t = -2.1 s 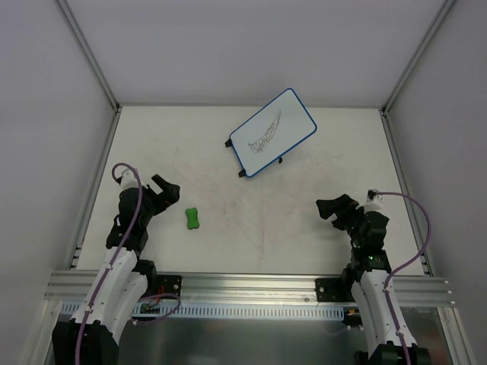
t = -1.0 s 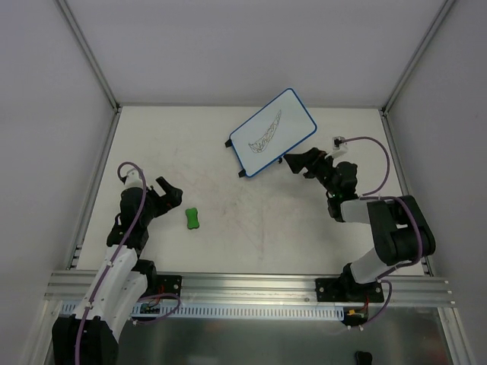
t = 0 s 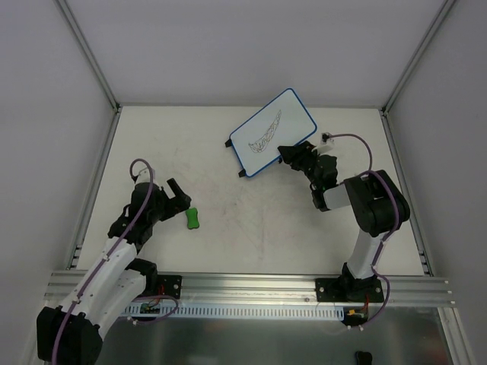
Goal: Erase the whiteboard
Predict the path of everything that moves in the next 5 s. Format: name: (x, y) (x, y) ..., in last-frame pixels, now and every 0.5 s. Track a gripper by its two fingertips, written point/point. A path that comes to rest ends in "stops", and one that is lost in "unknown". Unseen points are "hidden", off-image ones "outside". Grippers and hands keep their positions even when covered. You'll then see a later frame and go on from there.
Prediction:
green eraser: (193, 218) (193, 218) (193, 218) (193, 218) (192, 218) (190, 218) (191, 218) (191, 218) (202, 199) (242, 129) (263, 110)
left gripper: (170, 179)/(189, 199) (177, 177)/(193, 202) (186, 181)/(197, 208) (193, 184)/(201, 211) (196, 192)/(200, 216) (196, 199)/(197, 215) (197, 204)/(196, 216) (195, 206)/(194, 216) (203, 190)/(203, 198) (240, 121)/(241, 130) (260, 101)/(263, 110)
right gripper: (278, 148)/(285, 161) (279, 146)/(285, 157) (278, 143)/(284, 152) (278, 142)/(282, 150) stops

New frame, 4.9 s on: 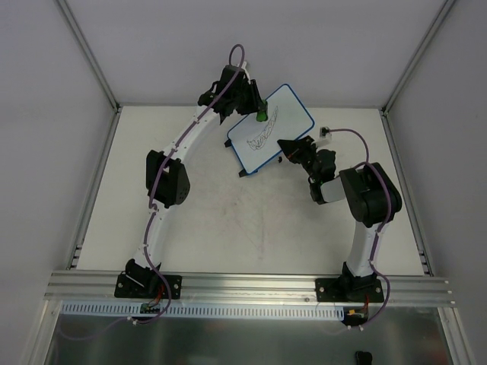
blue-framed whiteboard: (270, 130) (269, 129) (269, 129) (269, 130) (267, 131) (263, 134) (260, 139) (253, 141) stops
green eraser: (262, 110) (267, 108) (267, 116) (267, 119) (266, 120) (249, 107) (247, 114) (247, 117) (254, 122) (257, 121) (244, 124)
left gripper: (259, 102)/(262, 110) (264, 99)/(267, 107) (265, 107)/(267, 115) (265, 109)/(267, 118) (264, 111)/(266, 119) (245, 98)/(248, 107) (244, 106)/(247, 115) (245, 109)/(247, 118) (252, 114)/(254, 122) (255, 113)/(256, 121) (243, 116)/(244, 124)
right gripper: (277, 141)/(282, 148) (276, 140)/(282, 148) (276, 141)/(282, 148) (276, 141)/(281, 149) (275, 142)/(279, 150) (272, 145)/(277, 152) (270, 149)/(274, 155) (263, 151)/(268, 157) stops

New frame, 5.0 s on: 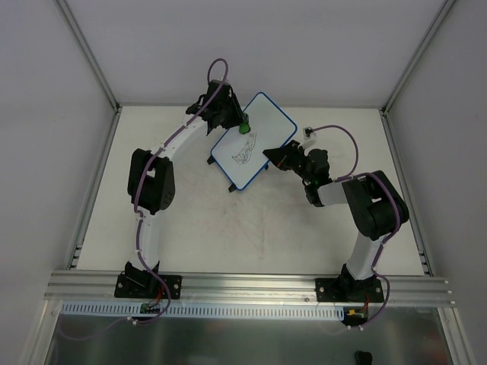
green eraser: (243, 124) (255, 128) (252, 144) (243, 147) (247, 151) (251, 157) (231, 156) (232, 159) (249, 167) (240, 163) (223, 167)
left gripper: (242, 116)/(243, 124) (254, 120)/(255, 129) (252, 136)/(251, 144) (243, 139)/(243, 148) (248, 143)/(247, 151) (252, 149)/(250, 157) (231, 148)/(231, 156) (234, 151)/(232, 159) (252, 160)/(248, 168) (241, 156)/(240, 164) (223, 159)/(222, 168)

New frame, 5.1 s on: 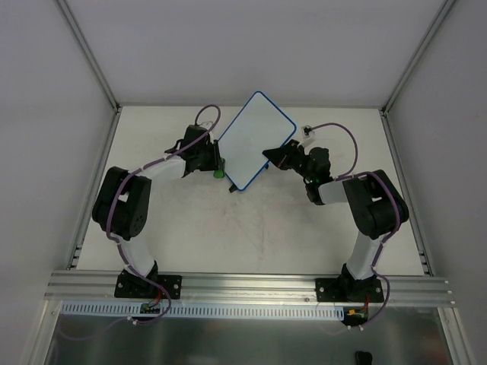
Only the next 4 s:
green eraser: (219, 168) (205, 182) (198, 203) (197, 208) stops
left gripper: (219, 160)/(218, 169) (203, 175)/(204, 183) (199, 180)/(205, 201) (196, 171)/(206, 199) (195, 171)/(206, 199) (192, 168)/(205, 195) (181, 166)/(197, 189) (174, 182)/(192, 199) (174, 186)/(189, 205)
right gripper: (263, 151)/(267, 157) (263, 151)/(267, 157) (262, 151)/(267, 157) (258, 154)/(268, 163) (256, 153)/(270, 166) (262, 158)/(276, 171) (274, 170)/(289, 189) (289, 195)/(303, 215) (298, 211)/(307, 231)

